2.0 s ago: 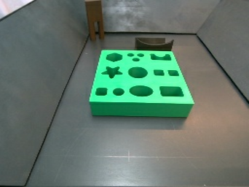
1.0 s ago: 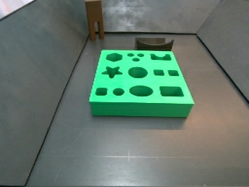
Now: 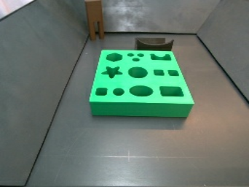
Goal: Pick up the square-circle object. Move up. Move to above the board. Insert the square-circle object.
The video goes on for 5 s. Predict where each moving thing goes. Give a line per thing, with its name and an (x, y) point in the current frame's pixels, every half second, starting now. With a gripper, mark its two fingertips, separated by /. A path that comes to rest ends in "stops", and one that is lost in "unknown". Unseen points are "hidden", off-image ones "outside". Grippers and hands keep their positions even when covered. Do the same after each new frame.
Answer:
gripper: outside outside outside outside outside/(85, 1) (104, 1)/(83, 4) (106, 5)/(86, 8) (109, 8)/(89, 10) (108, 9)/(88, 11) (102, 10)/(93, 11) (101, 11)/(92, 12)

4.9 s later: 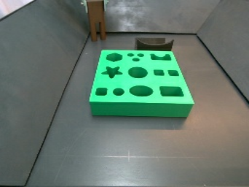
brown two-pronged square-circle peg: (96, 19) (96, 20) (96, 12) (96, 3) (98, 0) hidden hidden hidden hidden (108, 0) (119, 0)
gripper: (101, 11)/(92, 12) (101, 11)/(92, 12) (101, 4)/(91, 5) outside outside outside outside outside outside outside outside

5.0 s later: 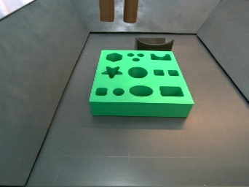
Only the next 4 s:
brown two-pronged square-circle peg: (119, 0) (117, 0) (114, 29) (111, 40) (109, 50) (106, 55) (104, 55) (106, 54) (107, 63)
gripper: outside outside (128, 17)/(106, 15) (121, 46)/(101, 44) (121, 47)/(102, 45) (117, 47)/(97, 46) (116, 47)/(96, 46) (119, 47)/(100, 46) (119, 55)/(100, 54)

